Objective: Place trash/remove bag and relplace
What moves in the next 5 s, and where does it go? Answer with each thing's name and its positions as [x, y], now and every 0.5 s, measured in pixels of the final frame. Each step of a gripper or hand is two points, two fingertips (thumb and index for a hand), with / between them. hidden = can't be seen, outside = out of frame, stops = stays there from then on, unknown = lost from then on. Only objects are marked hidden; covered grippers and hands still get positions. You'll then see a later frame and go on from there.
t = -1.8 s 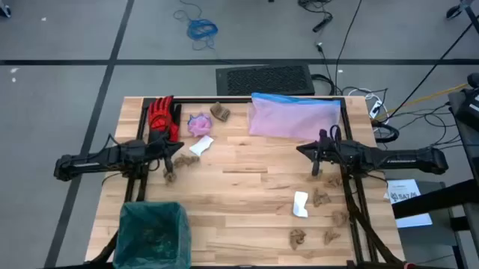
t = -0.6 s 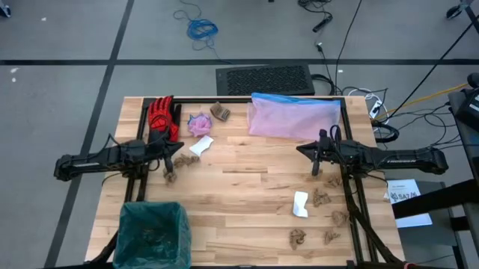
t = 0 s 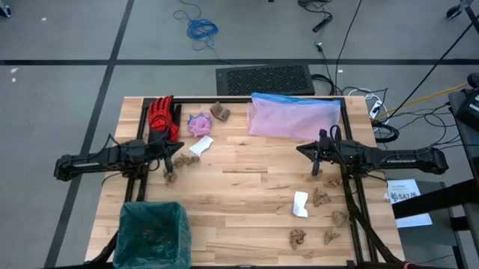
crumpled pink plastic bag: [199, 125] [199, 125] [199, 125] [199, 125] [199, 125] [199, 125] [200, 125] [202, 124] [196, 131] [170, 166] [149, 198]
robot's left gripper: [185, 145]/[185, 145] [185, 144]/[185, 144] [185, 139]/[185, 139] [189, 127]/[189, 127] [197, 126]/[197, 126] [196, 116]/[201, 119] [194, 125]/[200, 129] [198, 130]/[199, 130] [199, 129]/[199, 129] [165, 169]/[165, 169] [130, 202]/[130, 202]

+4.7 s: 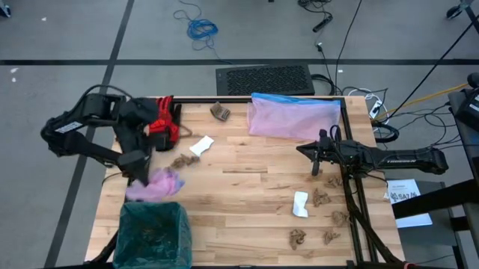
crumpled pink plastic bag: [155, 185] [144, 207] [134, 229] [132, 234] [160, 235] [162, 235] [162, 235] [162, 235] [162, 235] [165, 238] [165, 238]
robot's left gripper: [148, 186]/[148, 186] [129, 208]/[129, 208] [125, 230]/[125, 230] [128, 229]/[130, 234] [131, 232]/[133, 239] [178, 199]/[178, 199] [223, 122]/[223, 122] [228, 106]/[228, 106] [210, 100]/[210, 100] [213, 97]/[216, 99] [211, 103]/[213, 105]
robot's right gripper: [296, 148]/[296, 148] [296, 148]/[296, 148] [296, 148]/[296, 148] [296, 148]/[296, 148] [296, 148]/[296, 148] [296, 148]/[296, 148] [297, 143]/[297, 143] [303, 132]/[303, 132] [290, 114]/[290, 114] [282, 102]/[282, 102] [285, 101]/[285, 101]

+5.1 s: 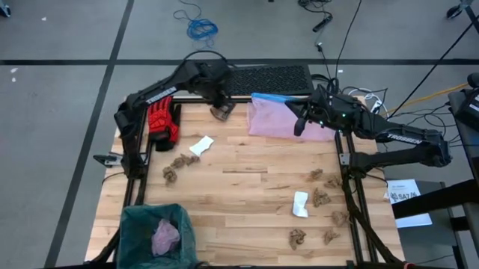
brown cardboard piece: [220, 112] [220, 112] [220, 112] [220, 112] [223, 113] [232, 112] [241, 114] [220, 162] [203, 193] [199, 196] [194, 198]
human hand: outside outside [195, 257]/[192, 247] [190, 251]/[187, 241] [189, 248]/[185, 238] outside outside outside outside outside outside
robot's left gripper: [220, 105]/[222, 106] [228, 112]/[230, 114] [215, 102]/[221, 107] [211, 101]/[218, 104] [215, 103]/[220, 106] [226, 106]/[227, 106] [241, 98]/[241, 98] [211, 136]/[211, 136] [199, 177]/[199, 177] [222, 175]/[222, 178] [213, 180]/[213, 185]
robot's right gripper: [285, 102]/[285, 102] [291, 104]/[291, 104] [294, 104]/[294, 104] [294, 104]/[294, 104] [294, 104]/[294, 104] [295, 104]/[295, 104] [299, 102]/[299, 102] [301, 102]/[301, 102] [301, 102]/[301, 102] [298, 108]/[298, 108] [298, 113]/[298, 113]

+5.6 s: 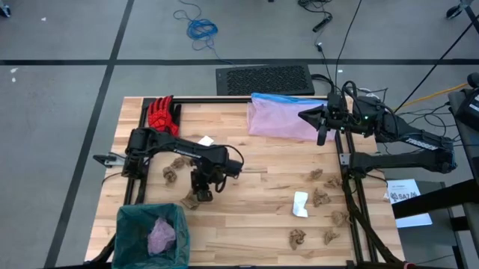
crumpled pink plastic bag: [161, 237] [161, 237] [161, 237] [161, 237] [161, 237] [161, 237] [161, 237] [161, 237] [161, 237] [167, 234] [190, 215]
brown cardboard piece: [192, 199] [192, 199] [190, 202] [194, 200] [209, 187] [209, 194] [177, 236] [161, 252] [162, 250] [171, 245] [195, 225]
bin with green liner: [151, 238] [151, 238] [151, 238] [151, 238] [151, 238] [151, 238] [151, 238] [151, 238] [151, 238] [157, 235] [181, 218]
robot's left gripper: [192, 188]/[194, 194] [199, 190]/[200, 196] [193, 195]/[193, 200] [194, 197]/[194, 197] [211, 171]/[211, 172] [206, 179]/[206, 179] [172, 230]/[172, 230] [153, 239]/[153, 239] [151, 234]/[160, 240] [174, 221]/[175, 221] [203, 199]/[203, 199]

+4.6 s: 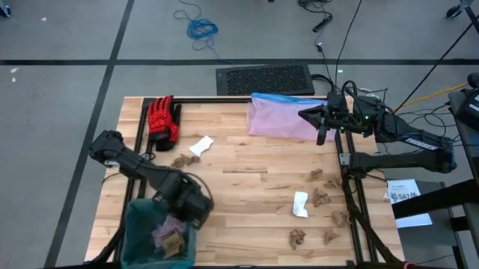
crumpled pink plastic bag: [168, 232] [195, 211] [223, 185] [236, 170] stops
brown cardboard piece: [173, 244] [200, 221] [230, 192] [244, 175] stops
bin with green liner: [159, 234] [187, 214] [217, 188] [232, 171] stops
robot's left gripper: [182, 217]/[182, 217] [209, 195]/[209, 195] [235, 155]/[235, 155] [241, 123]/[241, 123] [198, 104]/[198, 104] [190, 131]/[190, 131] [196, 141]/[197, 141] [201, 141]/[204, 147] [202, 147]/[206, 156] [205, 146]/[206, 148] [202, 143]/[202, 143]
robot's right gripper: [298, 113]/[298, 113] [299, 112]/[299, 112] [299, 112]/[299, 112] [299, 112]/[299, 112] [300, 102]/[300, 102] [295, 104]/[295, 104] [286, 104]/[286, 104] stops

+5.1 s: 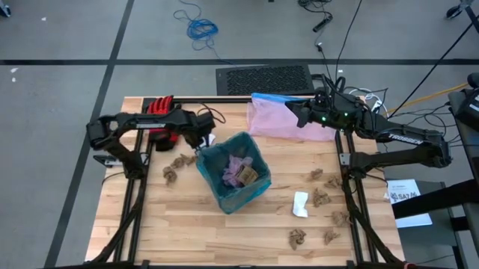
crumpled brown paper: [179, 162] [177, 162] [174, 161] [168, 162] [168, 163] [168, 163] [168, 163] [168, 163] hidden [165, 164] [165, 164]
crumpled brown paper: [191, 160] [186, 160] [182, 162] [176, 169] [175, 169] [175, 170] [175, 170] [175, 171] [179, 171] [192, 154] [201, 133]
robot's left gripper: [198, 143]/[198, 143] [191, 156]/[193, 158] [182, 156]/[187, 162] [182, 163]/[182, 163] [174, 152]/[174, 152] [161, 160]/[165, 162] [166, 161]/[175, 164] [169, 165]/[178, 168] [177, 175]/[179, 176] [187, 151]/[188, 151] [181, 132]/[182, 133]

